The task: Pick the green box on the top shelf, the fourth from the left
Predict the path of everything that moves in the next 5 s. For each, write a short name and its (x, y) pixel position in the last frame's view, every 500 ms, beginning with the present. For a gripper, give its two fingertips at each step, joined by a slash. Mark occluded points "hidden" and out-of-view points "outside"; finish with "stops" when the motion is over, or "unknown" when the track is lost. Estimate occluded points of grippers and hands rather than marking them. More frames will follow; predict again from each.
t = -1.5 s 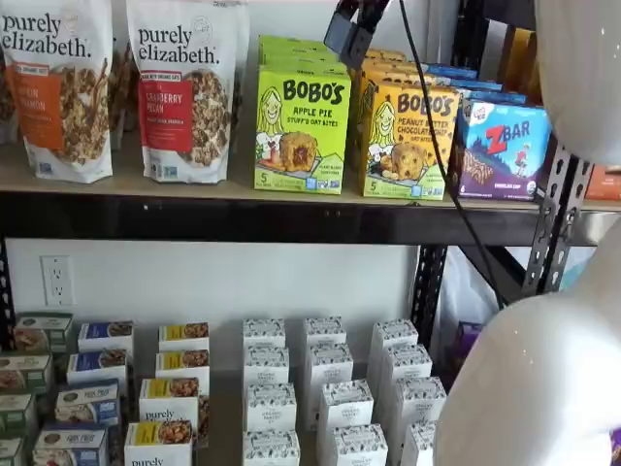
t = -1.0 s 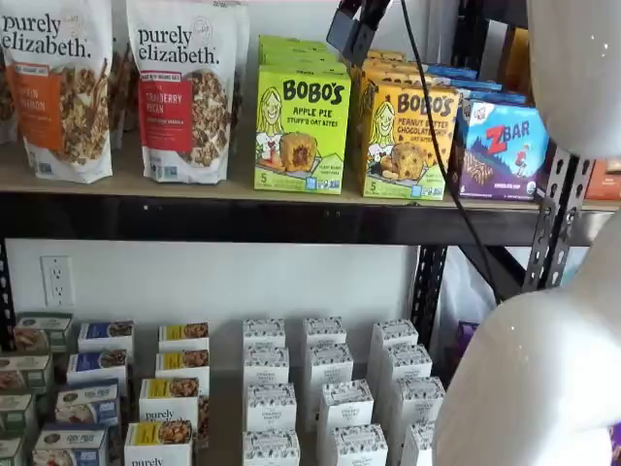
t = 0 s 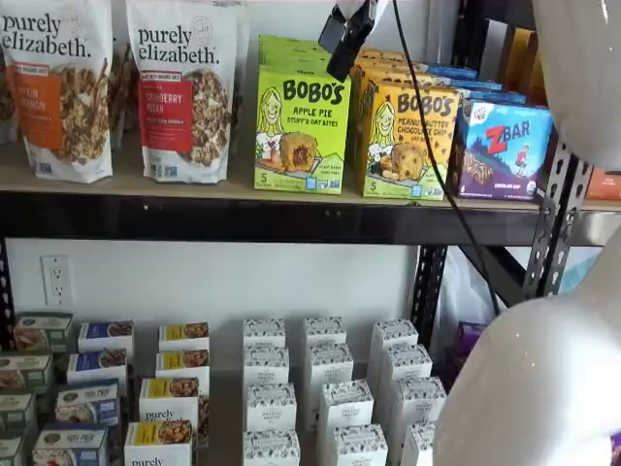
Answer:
robot gripper: (336, 79)/(323, 49) (333, 86)/(321, 55) (331, 93)/(318, 62) (329, 100)/(316, 69) (330, 107)/(318, 72) (330, 114)/(319, 78) (329, 115)/(321, 80) (329, 113)/(323, 80) (330, 113)/(323, 80) (328, 114)/(322, 82) (327, 115)/(322, 86)

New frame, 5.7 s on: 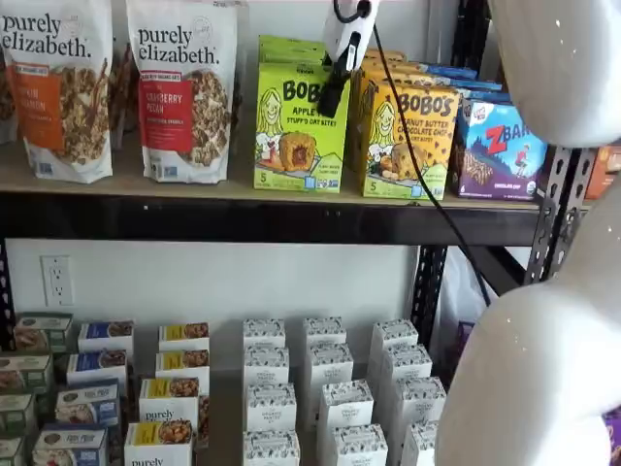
green Bobo's apple pie box: (301, 127) (300, 126) (300, 125) (303, 124) (306, 123) (308, 122) (311, 122) (317, 120) (323, 116) (332, 113) (343, 116)
robot gripper: (325, 116)/(321, 91) (325, 116)/(321, 93) (325, 116)/(321, 93) (326, 109)/(322, 88) (327, 103)/(323, 83) (328, 98)/(324, 78) (331, 93)/(326, 73) (335, 88)/(330, 67) (342, 81)/(336, 61) (351, 77)/(343, 57) (363, 78)/(354, 58)

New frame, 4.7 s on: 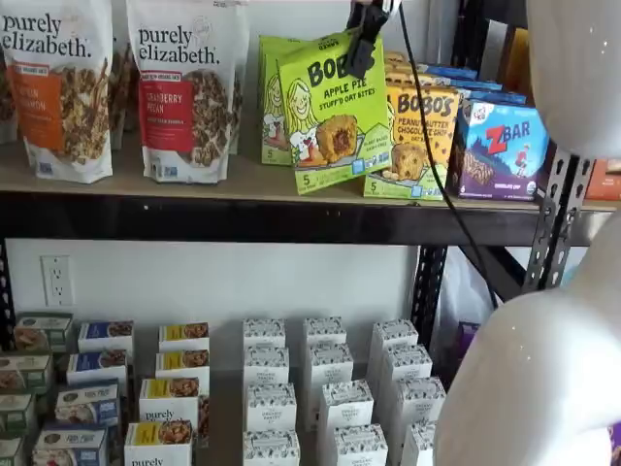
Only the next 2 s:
green Bobo's apple pie box: (336, 113) (348, 118) (359, 120) (369, 126) (376, 134)
robot gripper: (354, 77)/(346, 56) (368, 79)/(359, 59) (380, 83)/(371, 61) (389, 89)/(379, 67) (397, 97)/(386, 74)

